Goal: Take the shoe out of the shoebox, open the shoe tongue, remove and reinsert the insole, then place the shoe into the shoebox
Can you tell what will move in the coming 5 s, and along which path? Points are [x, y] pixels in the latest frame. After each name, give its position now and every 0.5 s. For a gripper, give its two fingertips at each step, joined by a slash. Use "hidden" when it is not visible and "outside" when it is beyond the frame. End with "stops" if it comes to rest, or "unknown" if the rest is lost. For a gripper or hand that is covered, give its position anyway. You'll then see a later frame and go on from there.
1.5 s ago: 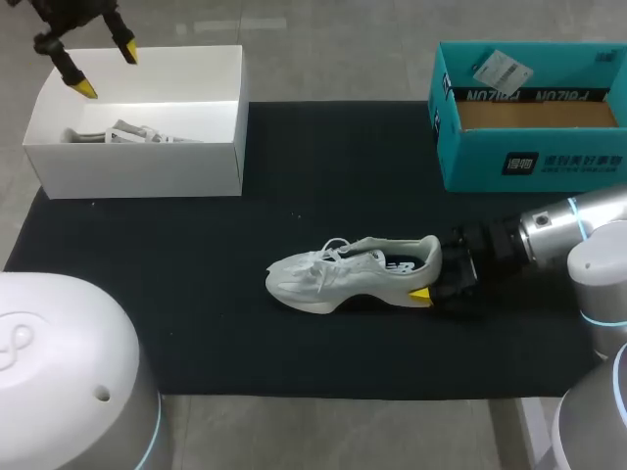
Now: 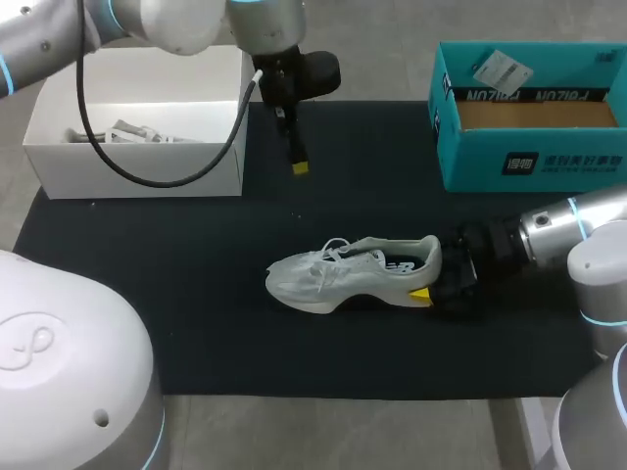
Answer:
robot's left gripper: [290, 136]/[301, 168] [298, 138]/[306, 169] [298, 139]/[309, 169] [298, 168]/[333, 189] [303, 195]/[354, 205] [304, 190]/[356, 195] [315, 207]/[366, 217] [335, 236]/[384, 244] [341, 249]/[390, 255] [336, 257]/[383, 265] [314, 247]/[361, 253]

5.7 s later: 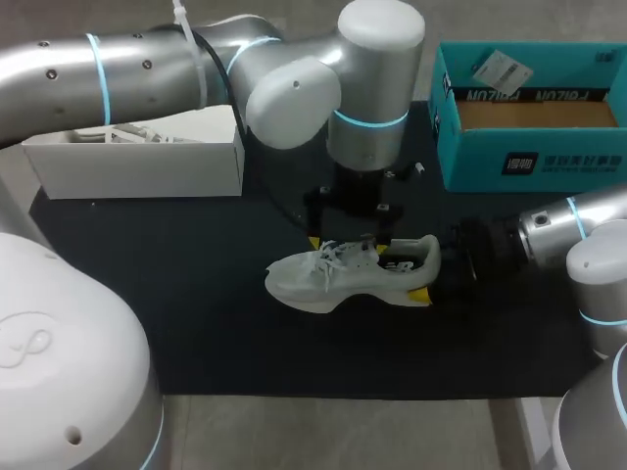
robot's left gripper: [321, 247]/[372, 252] [336, 251]/[366, 252] [353, 249]/[353, 249] [330, 235]/[331, 234] [303, 244]/[303, 244] [290, 255]/[293, 254] [267, 262]/[305, 248] [245, 271]/[291, 252] [261, 249]/[306, 232] [274, 220]/[317, 217] [298, 196]/[326, 212]

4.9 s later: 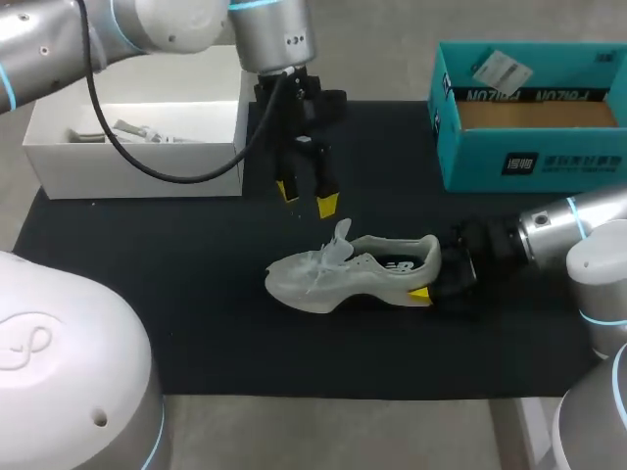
robot's left gripper: [294, 201]/[326, 214] [316, 177]/[328, 204] [344, 186]/[350, 194] [350, 198]/[350, 198] [370, 208]/[370, 208] [376, 212]/[376, 212] [387, 231]/[387, 231] [394, 257]/[394, 257] [384, 268]/[384, 268] [379, 278]/[379, 280] [380, 277]/[380, 288]

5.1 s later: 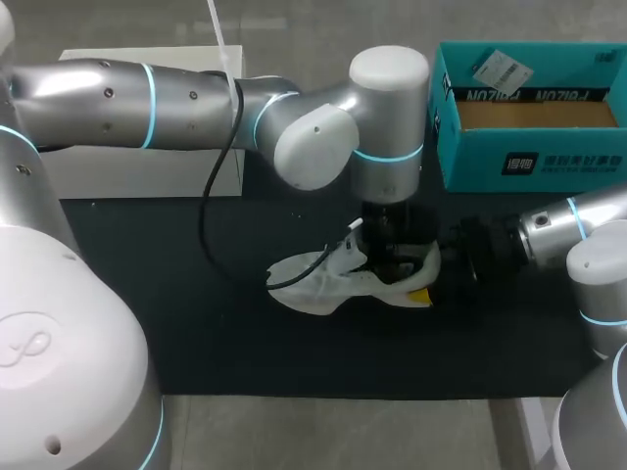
blue and black insole: [358, 276] [358, 276] [358, 276] [358, 276] [358, 276] [357, 273] [357, 269] [357, 263] [365, 253] [381, 238] [412, 192]
robot's left gripper: [381, 277]/[381, 289] [382, 276]/[382, 290] [378, 267]/[380, 291] [378, 280]/[378, 281] [378, 281]/[378, 282] [380, 275]/[380, 275] [386, 264]/[386, 264] [376, 252]/[376, 252] [377, 235]/[377, 235] [397, 220]/[397, 220] [422, 163]/[422, 163]

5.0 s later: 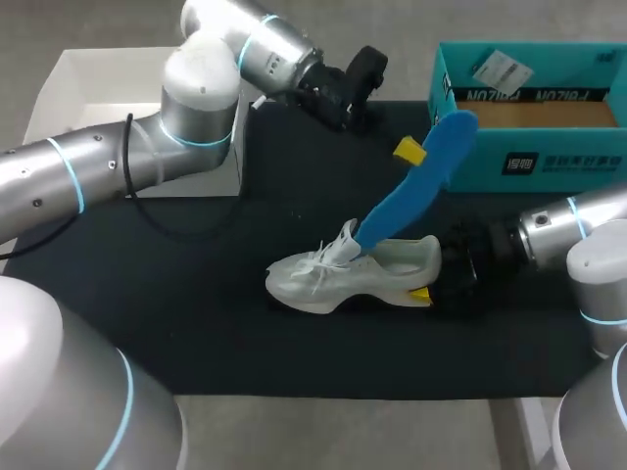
blue and black insole: [412, 192] [446, 146] [446, 145] [442, 159] [438, 173] [434, 201] [430, 207] [413, 204] [418, 209] stops
robot's left gripper: [422, 163]/[422, 163] [448, 115]/[448, 115] [449, 113]/[449, 113] [437, 83]/[437, 83] [432, 123]/[432, 123] [420, 158]/[420, 158] [410, 171]/[410, 171] [394, 163]/[394, 163] [397, 166]/[397, 166] stops

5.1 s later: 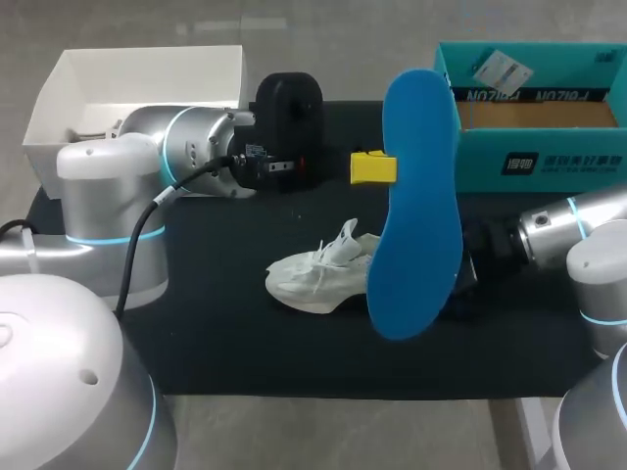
robot's right gripper: [411, 299]/[405, 260] [420, 286]/[417, 249] [439, 263]/[438, 227] [448, 253]/[447, 213] [441, 249]/[437, 209] [436, 247]/[432, 207] [436, 247]/[432, 208] [431, 246]/[427, 206] [397, 250]/[392, 211] [372, 255]/[369, 238] [373, 253]/[373, 251]

